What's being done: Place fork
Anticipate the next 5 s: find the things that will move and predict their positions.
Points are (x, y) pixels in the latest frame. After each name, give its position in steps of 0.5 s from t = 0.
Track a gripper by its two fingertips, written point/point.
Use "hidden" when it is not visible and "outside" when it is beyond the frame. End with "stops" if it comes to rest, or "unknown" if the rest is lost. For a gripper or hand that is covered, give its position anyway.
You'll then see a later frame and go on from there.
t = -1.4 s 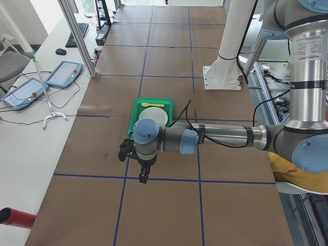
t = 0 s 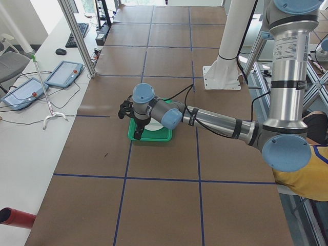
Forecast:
pale green plastic fork: (153, 123) (153, 123) (153, 123) (153, 123) (153, 123) (153, 123) (153, 123) (151, 122) (150, 123) (149, 127) (148, 131)
black robot gripper: (137, 139)/(138, 137) (142, 125)/(143, 123) (146, 125)/(147, 122) (149, 126)/(149, 123) (150, 127)/(151, 124) (152, 126)/(152, 124) (152, 125)/(152, 123) (150, 124)/(150, 122) (148, 125)/(148, 123) (147, 129)/(148, 127) (147, 134)/(147, 132)

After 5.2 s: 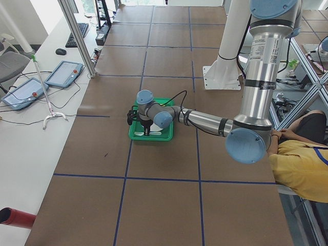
black robot gripper: (147, 136)/(147, 134) (147, 135)/(148, 133) (148, 136)/(148, 133) (145, 142)/(146, 139) (140, 151)/(141, 148) (141, 167)/(142, 165) (146, 188)/(147, 186) stops

